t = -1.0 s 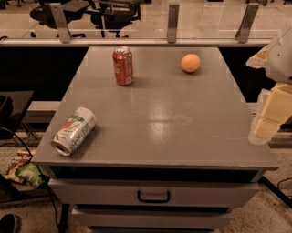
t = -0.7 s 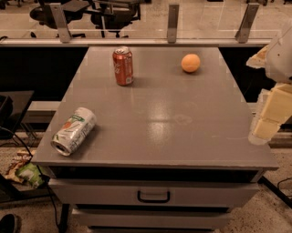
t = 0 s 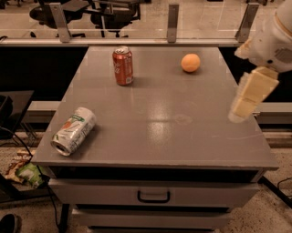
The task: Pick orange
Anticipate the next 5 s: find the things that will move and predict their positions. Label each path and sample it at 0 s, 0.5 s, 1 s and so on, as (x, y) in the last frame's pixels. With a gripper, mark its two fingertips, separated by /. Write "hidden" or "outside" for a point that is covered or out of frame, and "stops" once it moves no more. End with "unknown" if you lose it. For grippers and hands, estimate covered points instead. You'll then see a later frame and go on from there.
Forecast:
orange: (191, 63) (191, 63) (191, 63) (191, 63) (191, 63) (191, 63) (191, 63) (191, 63) (191, 63) (190, 61) (189, 55)
robot gripper: (236, 118)/(234, 106) (218, 99)/(218, 88) (207, 84)/(207, 75) (202, 79)/(203, 71) (196, 75)/(198, 66) (191, 72)/(193, 63) (185, 71)/(188, 63) (181, 72)/(185, 63) (179, 73)/(184, 63) (182, 68)/(185, 62) (182, 61)/(185, 55)

